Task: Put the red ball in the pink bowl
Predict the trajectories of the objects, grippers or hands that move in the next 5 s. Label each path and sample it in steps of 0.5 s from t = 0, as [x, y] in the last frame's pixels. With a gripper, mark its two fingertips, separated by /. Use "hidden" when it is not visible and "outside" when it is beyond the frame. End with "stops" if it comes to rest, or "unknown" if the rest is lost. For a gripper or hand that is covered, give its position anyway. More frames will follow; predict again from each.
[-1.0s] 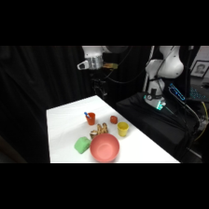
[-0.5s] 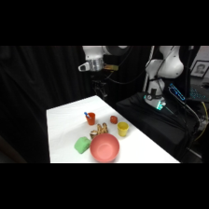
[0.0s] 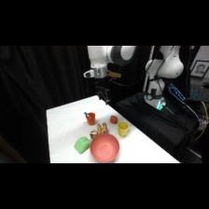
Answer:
red ball: [114, 120] [114, 120] [114, 120] [114, 120] [114, 120] [114, 120] [114, 119] [113, 119] [113, 119] [114, 119] [112, 115]
gripper: [101, 99]/[107, 104] [105, 103]/[111, 108] [107, 106]/[113, 111] [108, 109]/[113, 115] [110, 111]/[116, 117] [112, 113]/[118, 119] [113, 116]/[119, 122] [111, 116]/[116, 122] [112, 118]/[114, 121] [113, 119]/[113, 120] [112, 115]/[112, 116]

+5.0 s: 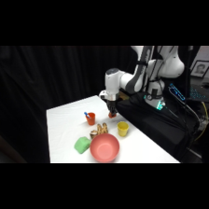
red ball: [112, 115] [110, 108] [109, 105] [107, 106] [105, 110] [104, 116] [103, 123] [101, 131] [102, 139] [105, 147] [105, 151]
gripper: [112, 115]/[112, 116] [110, 109]/[110, 110] [109, 105]/[109, 105] [107, 105]/[107, 106] [104, 109]/[105, 110] [102, 116]/[103, 117] [100, 123]/[101, 123] [100, 131]/[101, 132] [101, 139]/[101, 140] [101, 143]/[106, 148] [97, 137]/[106, 148]

